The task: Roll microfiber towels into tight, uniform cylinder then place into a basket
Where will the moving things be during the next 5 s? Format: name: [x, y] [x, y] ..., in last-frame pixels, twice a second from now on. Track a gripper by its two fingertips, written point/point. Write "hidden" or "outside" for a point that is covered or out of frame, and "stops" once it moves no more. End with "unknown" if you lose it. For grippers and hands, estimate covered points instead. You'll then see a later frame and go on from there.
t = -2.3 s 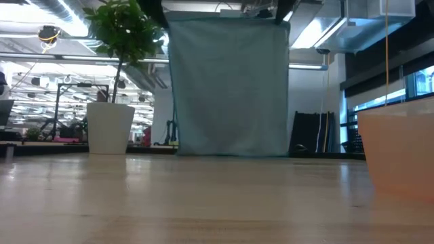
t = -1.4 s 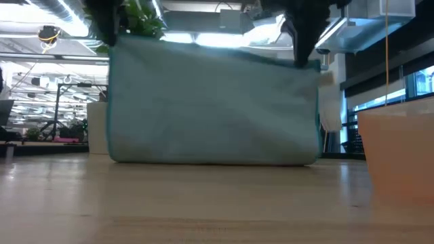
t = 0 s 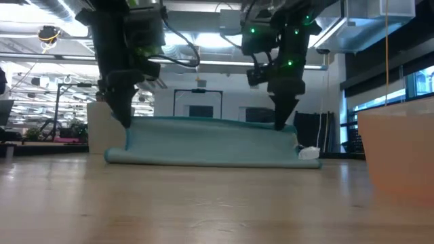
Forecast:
light blue microfiber towel: [212, 144] [209, 149] [206, 154] [205, 157] [205, 159] [205, 159] [203, 159] [198, 160] [195, 160] [191, 161] [190, 161]
robot's left gripper: [128, 127]/[128, 127] [136, 130]/[136, 130] [143, 130]/[143, 130] [143, 131]/[146, 131] [140, 148]/[141, 147] [124, 161]/[124, 161] [127, 161]/[127, 159] [138, 141]/[139, 142] [118, 161]/[120, 162] [120, 162]/[122, 161] [131, 138]/[132, 136]
robot's right gripper: [279, 129]/[279, 129] [273, 130]/[274, 130] [271, 130]/[273, 128] [270, 130]/[273, 127] [274, 134]/[275, 142] [288, 162]/[291, 165] [279, 161]/[284, 160] [251, 131]/[253, 138] [259, 158]/[262, 161] [258, 157]/[263, 158] [243, 124]/[246, 132]

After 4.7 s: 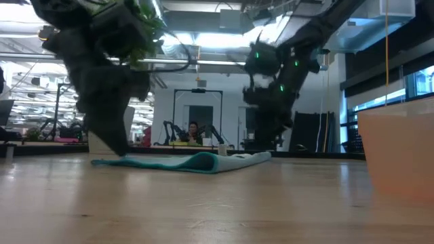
light blue microfiber towel: [190, 161] [190, 161] [186, 161] [199, 161] stops
robot's left gripper: [124, 155]/[126, 152] [131, 145]/[133, 145] [119, 167]/[120, 167] [122, 165]/[123, 164] [136, 119]/[136, 116] [139, 111]/[140, 108] [139, 111]/[139, 108] [137, 125]/[132, 125] [139, 137]/[134, 137] [139, 137]/[137, 137] [154, 130]/[149, 130]
robot's right gripper: [255, 149]/[261, 151] [237, 137]/[239, 144] [239, 160]/[241, 165] [240, 158]/[243, 162] [250, 114]/[245, 120] [273, 144]/[255, 141] [277, 178]/[258, 170] [267, 175]/[264, 174] stops

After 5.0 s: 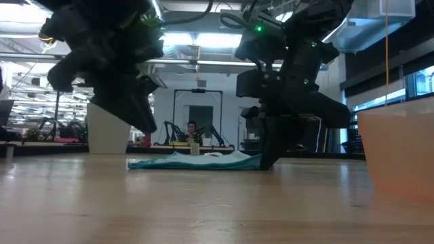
light blue microfiber towel: [201, 161] [200, 161] [199, 161] [203, 159] [203, 159] [203, 159] [201, 158] [199, 157] [197, 156] [196, 155] [197, 151]
robot's left gripper: [154, 130]/[149, 130] [150, 162]/[145, 165] [139, 176]/[137, 177] [129, 160]/[129, 160] [137, 147]/[136, 146] [149, 142]/[143, 140] [152, 154]/[143, 156] [146, 161]/[136, 164] [137, 169]/[128, 171] [128, 169]/[128, 169] [131, 155]/[131, 155]
robot's right gripper: [266, 175]/[265, 175] [265, 175]/[265, 175] [265, 175]/[264, 175] [264, 157]/[263, 157] [263, 153]/[262, 153] [262, 152]/[261, 152] [258, 150]/[258, 150] [257, 149]/[256, 149] [256, 149]/[256, 149] [257, 149]/[256, 149] [262, 150]/[262, 151]

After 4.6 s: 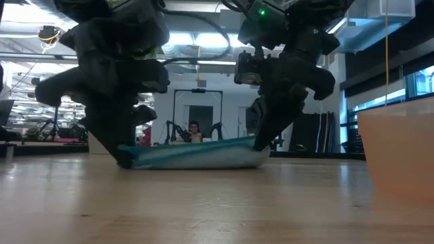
robot's left gripper: [125, 168]/[125, 168] [135, 152]/[135, 152] [134, 142]/[134, 142] [138, 142]/[138, 142] [144, 144]/[145, 143] [147, 137]/[149, 135] [153, 108]/[155, 105] [151, 104]/[151, 101] [152, 117]/[152, 115] [149, 151]/[146, 153] [152, 157]/[148, 159]
robot's right gripper: [257, 149]/[256, 149] [262, 148]/[262, 148] [258, 137]/[258, 137] [246, 139]/[246, 139] [237, 136]/[238, 138] [237, 120]/[234, 122] [248, 141]/[240, 138] [252, 164]/[245, 157] [250, 168]/[247, 164] [247, 166]/[246, 165] [247, 166]/[247, 165]

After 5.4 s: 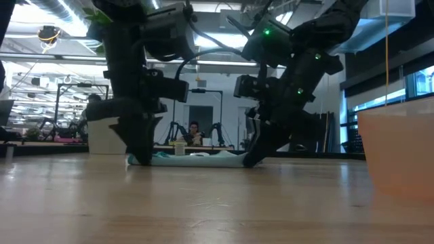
light blue microfiber towel: [193, 159] [185, 154] [187, 148] [188, 149] [188, 148] [183, 144] [180, 150] [178, 148] [174, 151] [170, 154] [168, 156]
robot's left gripper: [143, 173]/[141, 174] [124, 152]/[124, 152] [131, 142]/[131, 142] [141, 133]/[141, 133] [139, 136]/[139, 136] [129, 121]/[129, 121] [124, 144]/[124, 144] [119, 120]/[119, 120] [112, 134]/[112, 134] [119, 151]/[119, 151] [116, 158]/[117, 157]
robot's right gripper: [247, 166]/[247, 166] [251, 152]/[250, 152] [250, 134]/[250, 135] [245, 136]/[245, 136] [245, 141]/[245, 142] [247, 133]/[247, 133] [244, 146]/[244, 146] [246, 133]/[246, 134] [242, 130]/[242, 131] [238, 144]/[238, 144] [228, 142]/[231, 149]

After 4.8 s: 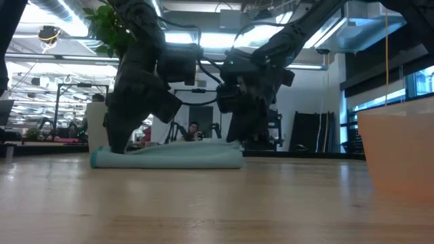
robot's left gripper: [116, 156]/[116, 156] [120, 158]/[122, 155] [127, 129]/[130, 126] [123, 68]/[127, 63] [110, 47]/[114, 40] [104, 57]/[108, 50] [115, 91]/[119, 88] [123, 151]/[125, 152] [118, 165]/[121, 167] stops
robot's right gripper: [229, 140]/[230, 144] [226, 138]/[232, 151] [222, 123]/[227, 140] [216, 100]/[218, 118] [224, 125]/[214, 128] [234, 135]/[227, 135] [234, 135]/[236, 137] [236, 143]/[237, 144] [232, 147]/[233, 149] [226, 148]/[224, 152] [222, 150]/[221, 153]

